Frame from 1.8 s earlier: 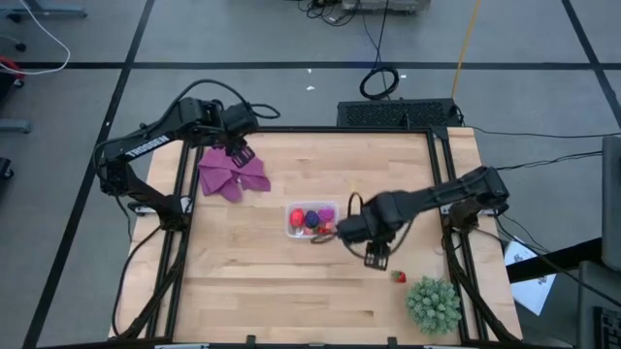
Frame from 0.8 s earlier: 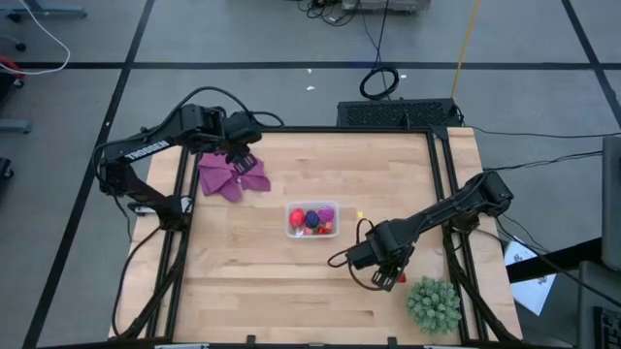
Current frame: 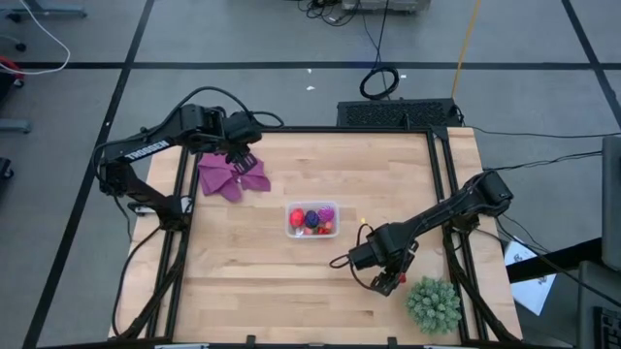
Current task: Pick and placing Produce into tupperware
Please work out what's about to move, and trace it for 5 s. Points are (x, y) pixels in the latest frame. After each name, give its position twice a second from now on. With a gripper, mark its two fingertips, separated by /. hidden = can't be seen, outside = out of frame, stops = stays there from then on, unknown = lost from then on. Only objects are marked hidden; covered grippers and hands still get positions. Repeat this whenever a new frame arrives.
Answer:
red toy strawberry: (399, 276) (399, 276) (399, 276) (399, 277) (400, 278) (402, 278) (404, 276) (401, 274) (398, 272) (388, 264) hidden
robot's right gripper: (397, 285)/(405, 272) (398, 285)/(406, 273) (392, 284)/(399, 272) (398, 281)/(406, 270) (399, 283)/(407, 271) (398, 283)/(405, 271) (400, 283)/(406, 275) (401, 283)/(406, 276) (401, 280)/(406, 273) (380, 266)/(385, 259) (343, 243)/(346, 235)

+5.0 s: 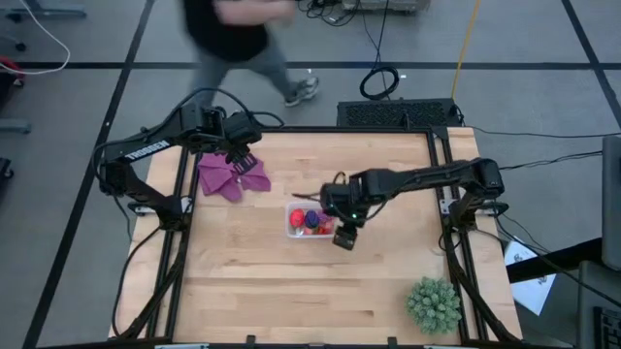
robot's left gripper: (235, 137)/(242, 147) (232, 130)/(239, 141) (232, 130)/(239, 140) (232, 130)/(239, 140) (232, 130)/(239, 140) (232, 130)/(239, 140) (232, 130)/(239, 140) (232, 128)/(239, 139) (229, 129)/(236, 140) (195, 155)/(198, 167) (195, 174)/(196, 185)
robot's right gripper: (343, 243)/(346, 235) (312, 218)/(313, 210) (309, 219)/(311, 212) (313, 224)/(315, 217) (313, 228)/(314, 221) (311, 231)/(311, 223) (313, 227)/(313, 218) (307, 223)/(308, 212) (321, 197)/(321, 184) (371, 193)/(369, 179) (425, 203)/(418, 189)

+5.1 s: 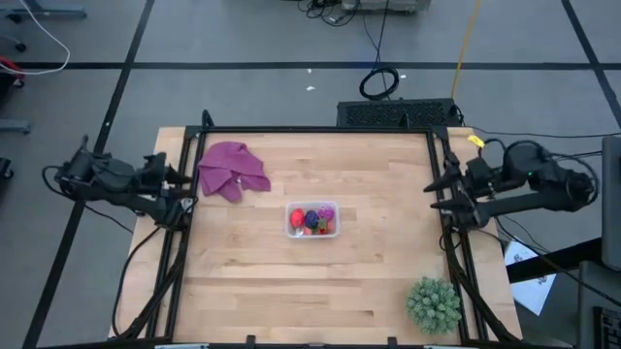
robot's left gripper: (198, 180)/(198, 191) (219, 199)/(217, 209) (243, 212)/(242, 222) (232, 194)/(232, 203) (244, 198)/(244, 208) (245, 200)/(245, 211) (245, 197)/(245, 208) (245, 192)/(245, 203) stops
robot's right gripper: (429, 205)/(422, 191) (428, 214)/(421, 201) (411, 232)/(403, 219) (403, 215)/(399, 203) (397, 207)/(394, 195) (393, 207)/(390, 195) (392, 203)/(390, 192) (384, 200)/(384, 188) stops

